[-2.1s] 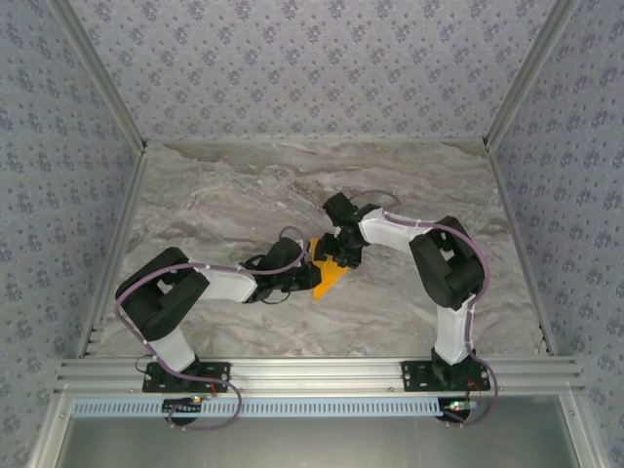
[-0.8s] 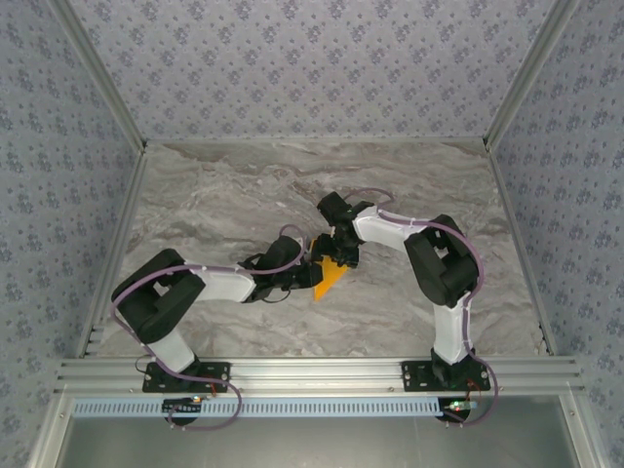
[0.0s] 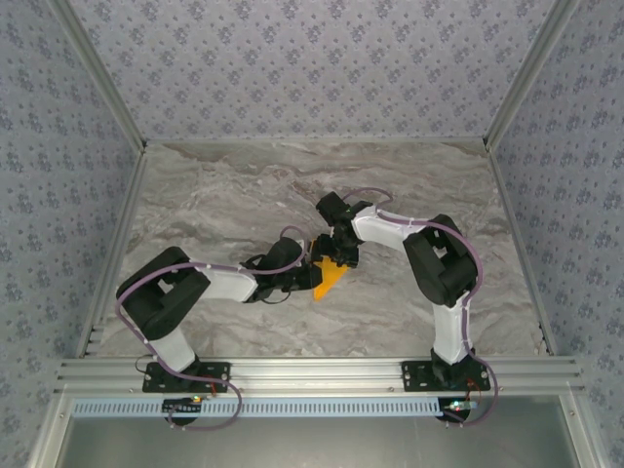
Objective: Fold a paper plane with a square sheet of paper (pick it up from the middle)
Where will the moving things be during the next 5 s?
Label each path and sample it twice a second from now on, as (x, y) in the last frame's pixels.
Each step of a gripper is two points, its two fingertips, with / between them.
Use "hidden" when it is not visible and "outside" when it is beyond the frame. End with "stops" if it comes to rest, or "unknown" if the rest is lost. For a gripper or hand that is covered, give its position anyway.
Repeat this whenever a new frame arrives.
robot's right gripper: (319, 267)/(341, 271) (321, 267)/(341, 271) (321, 259)/(340, 264) (330, 267)/(331, 268) (321, 268)/(322, 268) (325, 265)/(326, 265) (338, 245)/(339, 245) (321, 257)/(321, 257) (340, 221)/(341, 221) (322, 248)/(323, 248) (320, 257)/(321, 258)

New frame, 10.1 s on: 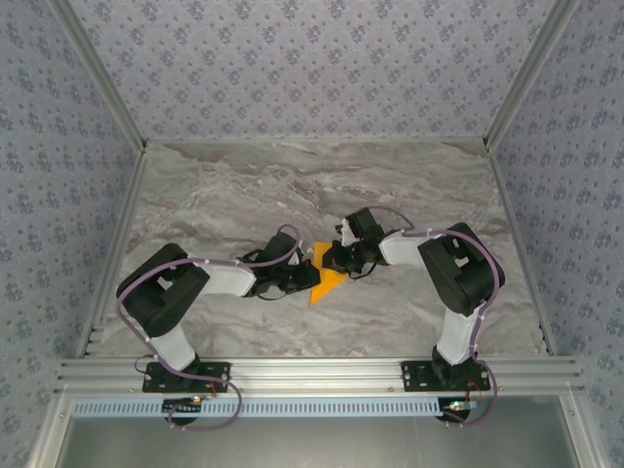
orange folded paper: (329, 268) (326, 266) (325, 265) (324, 265) (324, 265) (322, 258) stops
robot's left gripper: (318, 281)/(320, 280) (316, 288)/(320, 286) (320, 292)/(324, 290) (323, 296)/(324, 296) (316, 309)/(318, 309) (311, 284)/(312, 284) (309, 290)/(309, 290) (309, 291)/(309, 290) (310, 283)/(310, 283) stops

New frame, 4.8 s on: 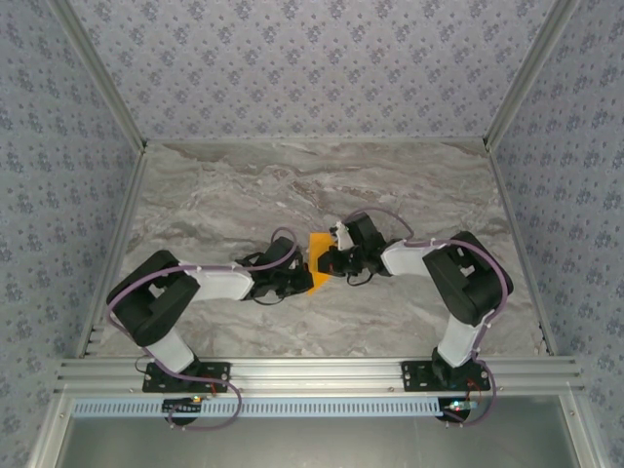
robot's right gripper: (316, 269)/(316, 269) (314, 271)/(315, 271) (335, 237)/(336, 238) (327, 241)/(328, 241) (310, 268)/(310, 268) (333, 223)/(334, 223) (312, 241)/(313, 241) (306, 276)/(306, 276) (313, 254)/(313, 254) (318, 233)/(319, 234) (325, 223)/(332, 226)

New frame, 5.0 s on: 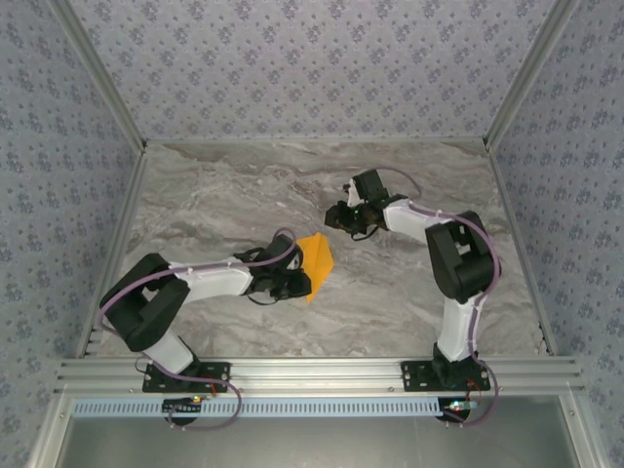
orange folded paper: (315, 261) (313, 262) (313, 262) (312, 260) (311, 255) (308, 218) (302, 219) (292, 221) (284, 228) (284, 239) (285, 249)
robot's left gripper: (303, 291)/(308, 290) (260, 266)/(284, 255) (254, 273)/(280, 261) (251, 276)/(277, 261) (261, 276)/(286, 259) (284, 263)/(298, 242) (291, 239)/(294, 225) (289, 235)/(290, 233) (264, 234)/(264, 233) (268, 249)/(272, 249) (275, 250)/(304, 248)
robot's right gripper: (325, 223)/(332, 226) (310, 250)/(322, 254) (308, 254)/(317, 257) (303, 257)/(309, 259) (305, 253)/(305, 254) (302, 216)/(303, 217) (292, 218)/(293, 219) (293, 218)/(294, 222) (327, 224)/(341, 230) (356, 234)/(375, 239) (361, 241)/(381, 244)

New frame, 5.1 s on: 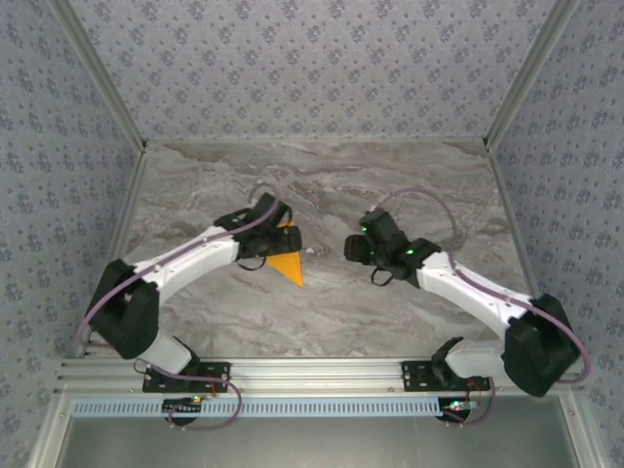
orange folded paper: (285, 252) (283, 251) (293, 254) (308, 257) stops
robot's left gripper: (263, 247)/(294, 242) (219, 268)/(247, 251) (223, 271)/(251, 254) (241, 269)/(267, 254) (264, 273)/(286, 257) (281, 277)/(295, 264) (289, 272)/(299, 263) (292, 270)/(302, 261) (301, 264)/(307, 258) (307, 264)/(309, 263) (306, 265)/(307, 263)
robot's right gripper: (350, 246)/(369, 249) (284, 267)/(296, 266) (293, 275)/(304, 272) (310, 271)/(321, 268) (318, 263)/(326, 263) (323, 265)/(329, 266) (325, 265)/(329, 266) (326, 265)/(329, 266) (325, 265)/(329, 266) (324, 255)/(344, 256) (315, 281)/(331, 265)

